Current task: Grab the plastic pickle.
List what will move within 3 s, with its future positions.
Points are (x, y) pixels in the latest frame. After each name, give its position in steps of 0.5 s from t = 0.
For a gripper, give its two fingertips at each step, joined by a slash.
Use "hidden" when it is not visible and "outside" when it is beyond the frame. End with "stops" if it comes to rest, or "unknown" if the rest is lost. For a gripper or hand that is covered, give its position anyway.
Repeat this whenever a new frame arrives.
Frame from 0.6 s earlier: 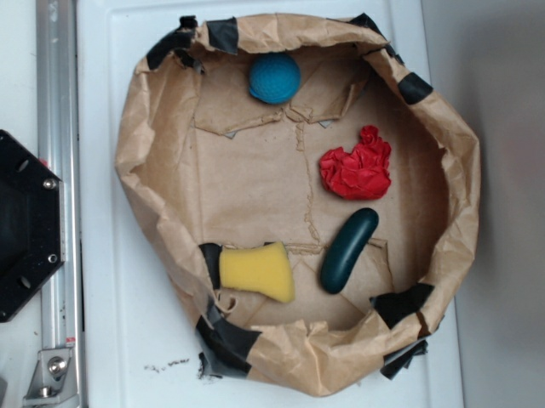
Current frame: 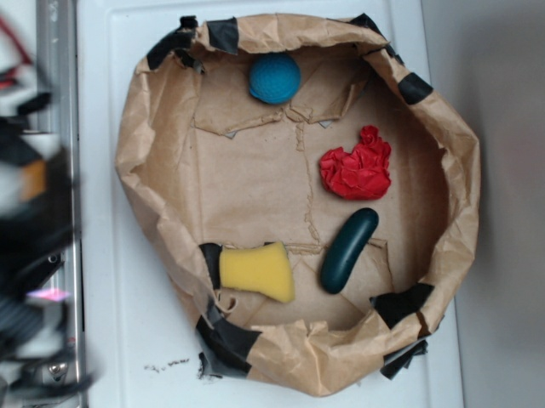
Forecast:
dark green plastic pickle: (348, 250) (348, 250) (348, 250) (348, 250) (348, 250) hidden (361, 227)
black robot gripper: outside (213, 208)/(285, 234) (287, 218)/(363, 245) (312, 224)/(383, 251) (333, 230)/(372, 250) (341, 222)/(379, 244) (336, 212)/(376, 245)

